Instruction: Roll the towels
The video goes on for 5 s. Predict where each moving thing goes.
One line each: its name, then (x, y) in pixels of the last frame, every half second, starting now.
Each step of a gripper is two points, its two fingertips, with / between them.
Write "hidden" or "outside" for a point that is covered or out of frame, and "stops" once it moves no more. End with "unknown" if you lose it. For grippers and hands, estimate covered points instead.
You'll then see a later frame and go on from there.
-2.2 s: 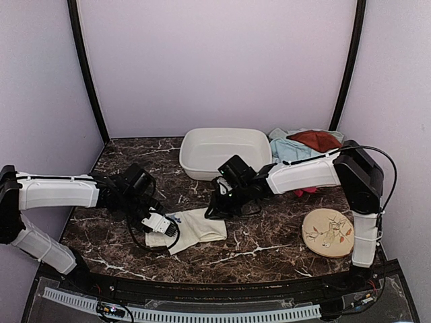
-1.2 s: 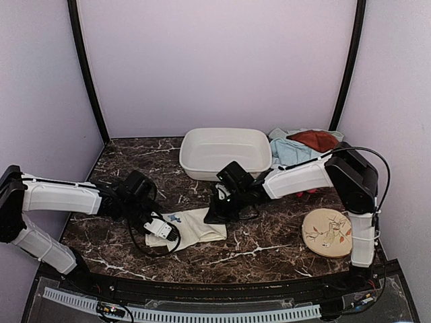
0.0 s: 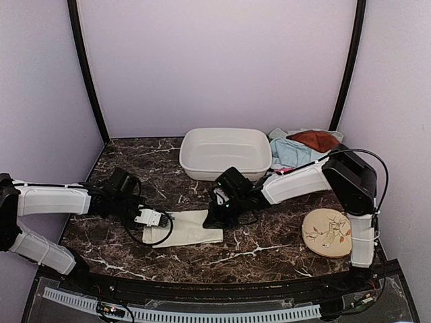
cream towel with blue motif: (183, 229) (183, 229) (183, 229) (178, 227) (171, 224) (170, 221) (167, 213) (166, 211) (165, 211) (163, 211) (161, 212)
robot's left gripper: (152, 214)/(150, 220) (148, 194)/(147, 207) (161, 219)/(160, 229) (154, 207)/(155, 218) (148, 172)/(152, 189) (150, 203)/(154, 217) (147, 177)/(153, 196) (128, 178)/(136, 196) (117, 186)/(126, 203) (115, 187)/(122, 206) (118, 208)/(119, 235)
robot's right gripper: (204, 227)/(206, 227) (201, 224)/(205, 225) (201, 224)/(202, 224) (200, 238)/(201, 238) (197, 219)/(199, 219) (200, 241)/(201, 241) (179, 250)/(185, 247) (194, 235)/(194, 223) (189, 240)/(187, 230) (174, 237)/(174, 237) (153, 245)/(153, 245)

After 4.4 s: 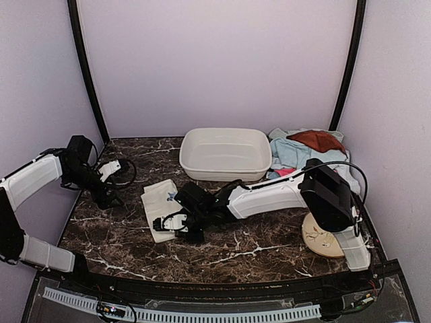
cream towel with blue motif: (164, 211) (161, 212) (159, 213) stops
robot's left gripper: (115, 186)/(123, 204) (116, 207)/(118, 233) (138, 225)/(133, 247) (141, 228)/(140, 239) (142, 233)/(142, 235) (141, 234)/(141, 235) (141, 235)/(141, 236) (140, 235)/(140, 235) (140, 234)/(140, 234) (138, 231)/(138, 234) (131, 203)/(132, 218)
robot's right gripper: (177, 236)/(177, 236) (154, 246)/(154, 246) (151, 238)/(152, 238) (151, 238)/(151, 238) (163, 231)/(173, 231) (200, 169)/(222, 165) (164, 257)/(167, 239) (154, 254)/(154, 239) (157, 244)/(159, 231) (158, 240)/(158, 239) (158, 239)/(158, 239)

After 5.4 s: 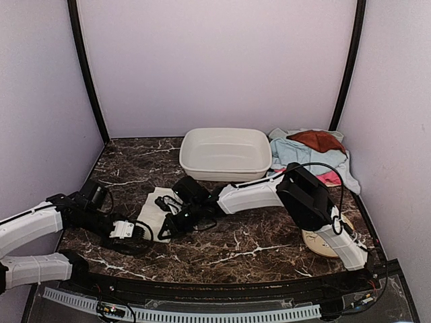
cream towel with blue motif: (158, 215) (159, 215) (159, 215) (161, 217) (160, 217) (159, 218) (158, 218) (156, 222) stops
robot's left gripper: (137, 232)/(134, 249) (142, 228)/(138, 244) (143, 231)/(142, 237) (144, 235)/(143, 238) (144, 236)/(143, 238) (143, 239)/(143, 240) (143, 237)/(142, 240) (130, 215)/(130, 227) (139, 223)/(136, 238) (147, 229)/(143, 241) (148, 230)/(145, 241)
robot's right gripper: (161, 238)/(161, 238) (162, 239)/(162, 239) (162, 239)/(163, 239) (182, 208)/(200, 205) (176, 249)/(184, 220) (153, 252)/(152, 230) (155, 239)/(155, 236) (157, 242)/(157, 240) (157, 238)/(158, 237) stops

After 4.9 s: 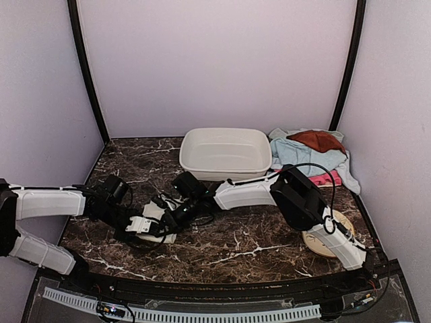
robot's left gripper: (148, 230)/(144, 243) (149, 234)/(148, 237) (142, 241)/(142, 244) (143, 241)/(142, 243) (143, 241)/(142, 242) (141, 228)/(138, 240) (128, 217)/(126, 236) (142, 227)/(137, 243) (147, 222)/(143, 236) (149, 225)/(148, 230) (150, 232)/(149, 235)
robot's right gripper: (157, 237)/(158, 237) (166, 229)/(173, 229) (199, 192)/(223, 181) (168, 251)/(171, 228) (150, 251)/(149, 237) (152, 244)/(152, 243) (153, 231)/(153, 231) (155, 230)/(155, 230) (156, 228)/(157, 228) (157, 227)/(158, 227) (187, 208)/(193, 205)

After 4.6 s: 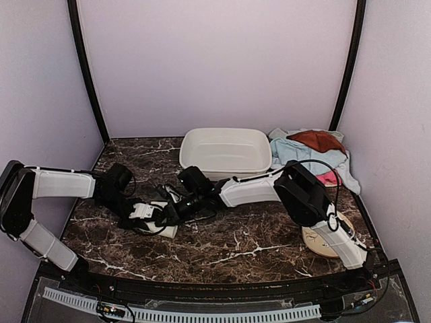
cream towel with blue motif: (159, 220) (158, 221) (157, 223) (156, 224) (153, 221) (152, 224) (154, 227) (155, 228) (156, 228) stops
robot's left gripper: (149, 225)/(148, 229) (149, 234)/(148, 237) (149, 236)/(148, 237) (149, 236)/(148, 238) (146, 230)/(142, 239) (129, 210)/(127, 226) (140, 221)/(135, 240) (148, 220)/(144, 235) (149, 224)/(145, 236) (152, 225)/(151, 230) (152, 230)/(151, 234)
robot's right gripper: (157, 226)/(159, 226) (193, 208)/(198, 204) (167, 254)/(168, 243) (156, 246)/(156, 235) (155, 238)/(156, 230) (154, 229)/(154, 228) (153, 228)/(153, 227) (152, 228)/(152, 229) (152, 228)/(153, 228) (159, 212)/(172, 220) (201, 177)/(222, 170)

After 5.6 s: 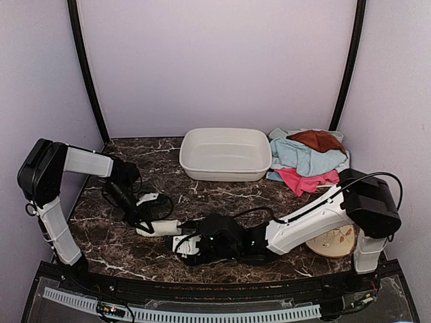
cream towel with blue motif: (158, 228) (158, 229) (155, 229) (152, 226) (151, 223) (152, 223) (154, 217) (159, 201) (160, 194) (166, 176) (185, 138)
robot's left gripper: (154, 229)/(153, 232) (153, 230)/(152, 233) (144, 227)/(141, 239) (130, 202)/(129, 218) (141, 216)/(137, 237) (150, 215)/(146, 233) (151, 217)/(150, 220) (153, 187)/(153, 192) (152, 196)/(152, 201) (156, 175)/(156, 180) (187, 136)/(189, 140)
robot's right gripper: (177, 252)/(179, 227) (161, 242)/(159, 224) (158, 237)/(158, 226) (154, 232)/(155, 227) (152, 224)/(153, 222) (154, 222)/(155, 221) (155, 222)/(159, 221) (173, 191)/(182, 188) (168, 192)/(173, 189) (206, 161)/(215, 160) (249, 160)/(262, 159)

